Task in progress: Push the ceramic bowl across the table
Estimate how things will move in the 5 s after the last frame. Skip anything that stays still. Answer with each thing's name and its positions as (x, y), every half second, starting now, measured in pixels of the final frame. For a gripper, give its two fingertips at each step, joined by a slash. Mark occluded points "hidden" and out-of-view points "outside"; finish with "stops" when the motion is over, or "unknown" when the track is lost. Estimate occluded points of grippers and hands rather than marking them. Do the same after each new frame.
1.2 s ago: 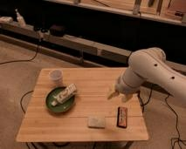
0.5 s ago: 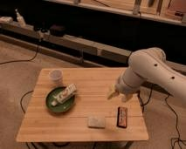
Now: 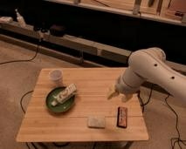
green ceramic bowl: (60, 100) (60, 100) (60, 100) (60, 100) (60, 100) (60, 100) (60, 100) (60, 100) (60, 100) (61, 102) (64, 104)
small white carton: (65, 94) (65, 94) (65, 94) (65, 94) (65, 94) (65, 94) (65, 94) (65, 95) (65, 95) (65, 97) (67, 99)
robot's right gripper: (124, 103)/(108, 100) (124, 103)/(108, 100) (124, 103)/(108, 100) (119, 97)/(103, 95) (93, 87)/(79, 89) (68, 89)/(65, 90) (65, 90)/(64, 90) (61, 100)/(60, 100) (58, 107)/(56, 108) (60, 111)/(58, 112) (66, 113)/(65, 114)

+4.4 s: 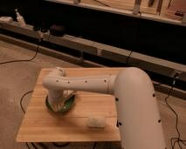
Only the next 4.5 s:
green ceramic bowl: (60, 101) (64, 103) (67, 105) (71, 107) (77, 106) (84, 104) (92, 104) (100, 104) (106, 106) (112, 109)
small white carton: (65, 97) (67, 98) (69, 100) (71, 101) (76, 100) (82, 99) (90, 98) (98, 98) (105, 101) (111, 103)
orange and black flat box: (122, 117) (122, 117) (122, 117) (122, 117) (122, 117) (122, 117) (122, 117) (122, 117) (123, 118) (126, 121)
robot's right gripper: (59, 111)/(58, 111) (65, 113)/(63, 113) (75, 111)/(74, 111) (83, 107)/(82, 107) (87, 107)/(86, 107) (95, 107)/(93, 107) (103, 107)/(102, 107) (111, 108)/(110, 108) (118, 112)/(117, 112) (124, 116)/(123, 116)

